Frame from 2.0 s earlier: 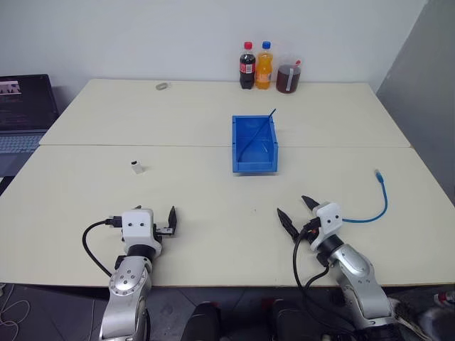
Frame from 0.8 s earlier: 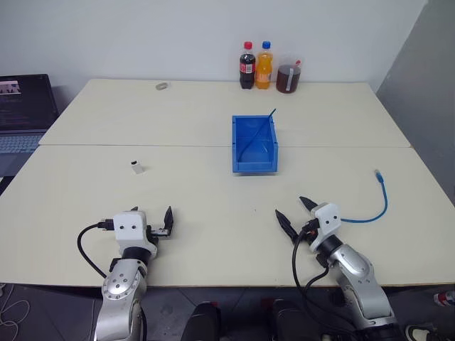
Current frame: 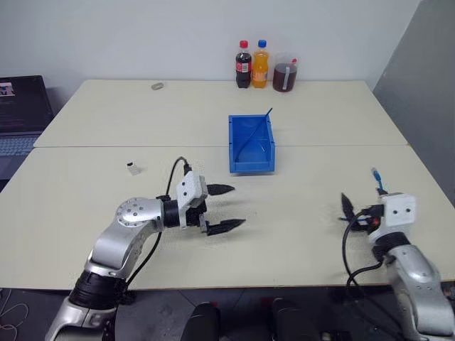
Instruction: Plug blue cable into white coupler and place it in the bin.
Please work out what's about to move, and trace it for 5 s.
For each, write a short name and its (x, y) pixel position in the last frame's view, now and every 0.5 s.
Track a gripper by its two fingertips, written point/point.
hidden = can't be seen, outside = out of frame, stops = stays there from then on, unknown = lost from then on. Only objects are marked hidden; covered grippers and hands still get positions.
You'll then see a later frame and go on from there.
blue network cable: (381, 206) (381, 206) (381, 208) (367, 221) (293, 223) (262, 227) (263, 227) (263, 227) (264, 224) (285, 189) (291, 175)
left gripper: (235, 188)/(246, 220) (244, 200)/(249, 233) (245, 200)/(250, 232) (232, 206)/(237, 238) (188, 219)/(197, 248) (178, 219)/(187, 246) (198, 207)/(207, 234) (210, 215)/(215, 231) (215, 222)/(217, 227) (229, 203)/(232, 208) (234, 195)/(236, 200)
right gripper: (342, 193)/(377, 188) (365, 191)/(395, 187) (379, 189)/(385, 187) (348, 198)/(350, 195) (262, 209)/(263, 206) (233, 223)/(234, 213) (253, 235)/(254, 209) (254, 227)/(257, 201) (253, 215)/(260, 190) (244, 209)/(255, 192) (233, 198)/(244, 187)

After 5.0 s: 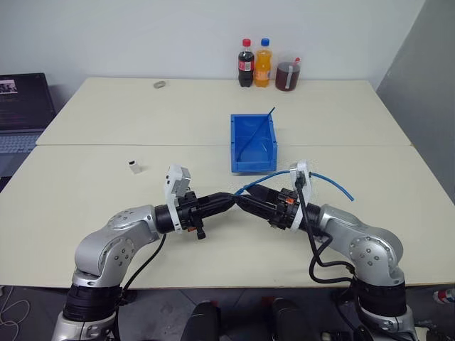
blue network cable: (291, 175) (290, 176) (293, 175) (292, 175) (293, 174) (295, 172) (297, 170) (298, 171) (301, 172) (309, 187) (271, 177)
small white coupler: (134, 167) (134, 167) (134, 168) (134, 168) (134, 168) hidden hidden hidden hidden (210, 222) (213, 222)
left gripper: (234, 195)/(236, 200) (234, 196)/(236, 201) (235, 196)/(238, 201) (221, 204)/(230, 216) (187, 205)/(206, 221) (151, 186)/(173, 192) (122, 169)/(148, 168) (125, 169)/(142, 168) (131, 173)/(141, 172) (219, 222)/(220, 232) (222, 222)/(222, 232)
right gripper: (233, 198)/(244, 187) (232, 198)/(241, 190) (236, 195)/(240, 190) (236, 196)/(238, 192) (237, 194)/(240, 191) (240, 192)/(242, 188) (242, 190)/(245, 186) (243, 190)/(245, 187) (246, 192)/(248, 188) (253, 212)/(255, 207) (221, 208)/(223, 202)

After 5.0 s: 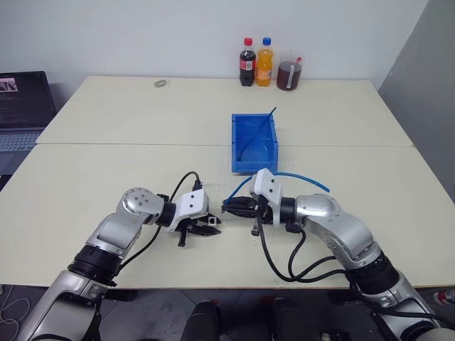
blue network cable: (271, 177) (258, 182) (252, 186) (247, 183) (244, 181) (244, 183) (238, 184) (239, 185) (256, 187) (261, 169) (264, 149)
small white coupler: (213, 222) (213, 221) (213, 221) (212, 221) (212, 222) (212, 223) (210, 224) (211, 225) (216, 227) (225, 207) (234, 183)
left gripper: (222, 222)/(222, 232) (222, 221)/(222, 231) (222, 221)/(223, 231) (222, 221)/(223, 231) (222, 222)/(223, 232) (221, 222)/(222, 232) (220, 224)/(220, 234) (220, 225)/(221, 235) (218, 218)/(223, 239) (213, 195)/(221, 219) (211, 170)/(224, 193)
right gripper: (221, 208)/(223, 202) (214, 213)/(215, 207) (210, 216)/(212, 210) (208, 215)/(210, 209) (208, 214)/(211, 209) (209, 216)/(211, 211) (206, 217)/(208, 212) (208, 220)/(210, 215) (220, 220)/(221, 215) (238, 200)/(241, 190) (259, 176)/(265, 160)

